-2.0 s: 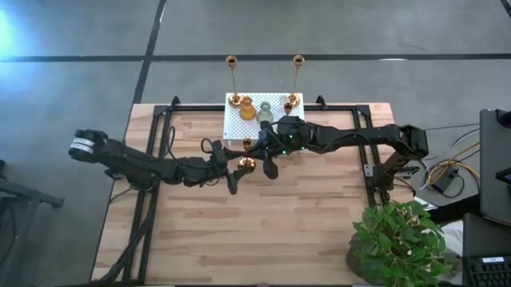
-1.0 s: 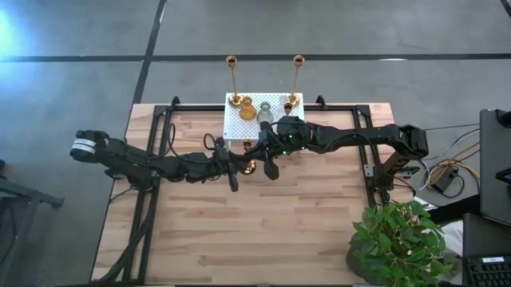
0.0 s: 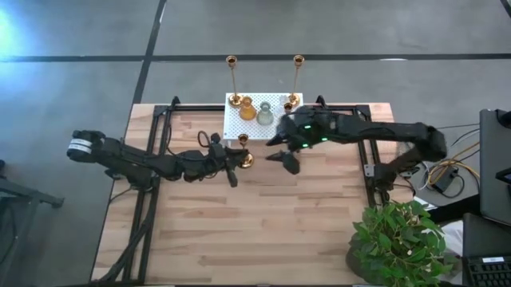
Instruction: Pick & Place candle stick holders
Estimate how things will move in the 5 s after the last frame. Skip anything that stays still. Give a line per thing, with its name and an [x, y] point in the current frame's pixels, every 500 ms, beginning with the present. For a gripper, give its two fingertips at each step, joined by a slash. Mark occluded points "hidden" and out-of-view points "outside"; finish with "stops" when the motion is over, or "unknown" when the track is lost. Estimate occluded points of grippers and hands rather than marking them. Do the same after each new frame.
short gold candlestick holder: [245, 152] [241, 133] [242, 123] [247, 121] [248, 121] [248, 120] stops
robot's left gripper: [247, 149]/[248, 150] [242, 131]/[242, 131] [244, 119]/[245, 120] [250, 116]/[251, 116] stops
robot's right gripper: [265, 159]/[265, 147] [314, 147]/[316, 137] [329, 154]/[330, 147] [327, 157]/[328, 151] [322, 154]/[323, 148] [331, 151]/[333, 144] [328, 151]/[330, 146] stops

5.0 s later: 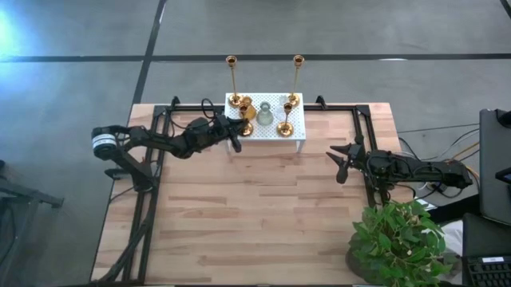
robot's left gripper: [249, 118]/[250, 118] [249, 117]/[250, 119] [248, 117]/[250, 119] [247, 116]/[251, 121] [242, 113]/[248, 121] [225, 118]/[229, 126] [212, 121]/[212, 128] [194, 141]/[192, 153] [192, 157]/[190, 169] [201, 166]/[200, 178] [202, 166]/[201, 177]

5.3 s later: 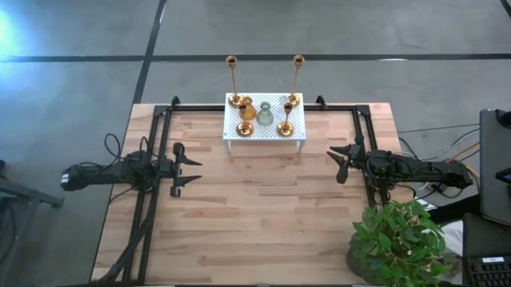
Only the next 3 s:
robot's right gripper: [327, 152]/[329, 149] [327, 152]/[328, 149] [329, 148]/[331, 145] [325, 178]/[325, 174] [323, 167]/[323, 163] stops

